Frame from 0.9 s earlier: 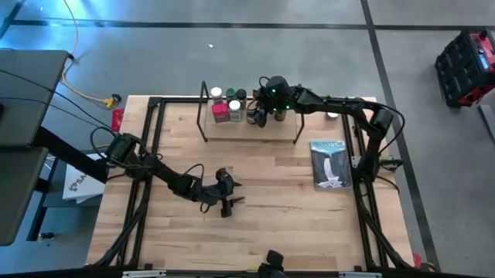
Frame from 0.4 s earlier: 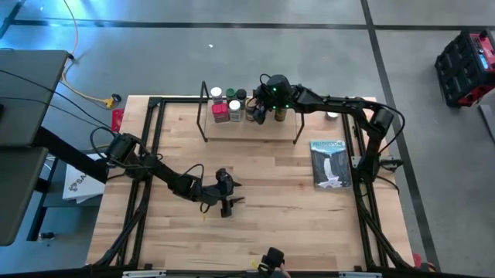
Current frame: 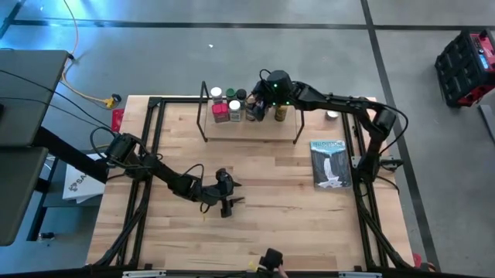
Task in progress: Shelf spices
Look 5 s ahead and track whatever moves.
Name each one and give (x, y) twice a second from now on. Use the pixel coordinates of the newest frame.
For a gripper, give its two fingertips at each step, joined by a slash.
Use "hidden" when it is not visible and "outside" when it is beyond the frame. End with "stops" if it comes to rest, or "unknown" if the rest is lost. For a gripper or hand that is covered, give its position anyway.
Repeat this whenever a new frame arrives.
robot's left gripper: (242, 186)/(244, 198) (242, 186)/(244, 198) (245, 184)/(247, 196) (247, 179)/(250, 191) (248, 178)/(251, 190) (248, 177)/(251, 189) (230, 156)/(235, 169) (193, 133)/(198, 145) (178, 130)/(183, 141) (190, 142)/(193, 153) (194, 141)/(195, 153)
robot's right gripper: (244, 107)/(250, 94) (257, 112)/(262, 96) (296, 137)/(300, 121) (331, 152)/(328, 135) (327, 159)/(321, 143) (322, 162)/(316, 146) (312, 166)/(310, 150) (312, 166)/(310, 150) (312, 166)/(309, 151) (312, 166)/(309, 151) (313, 172)/(309, 155)

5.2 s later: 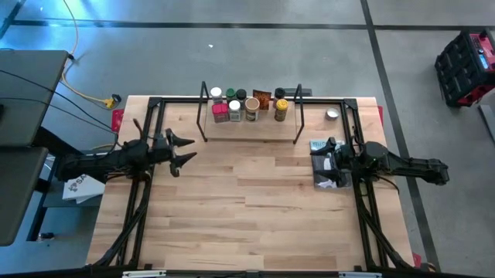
robot's right gripper: (314, 172)/(309, 155) (314, 171)/(309, 155) (318, 182)/(311, 165) (312, 169)/(311, 152) stops

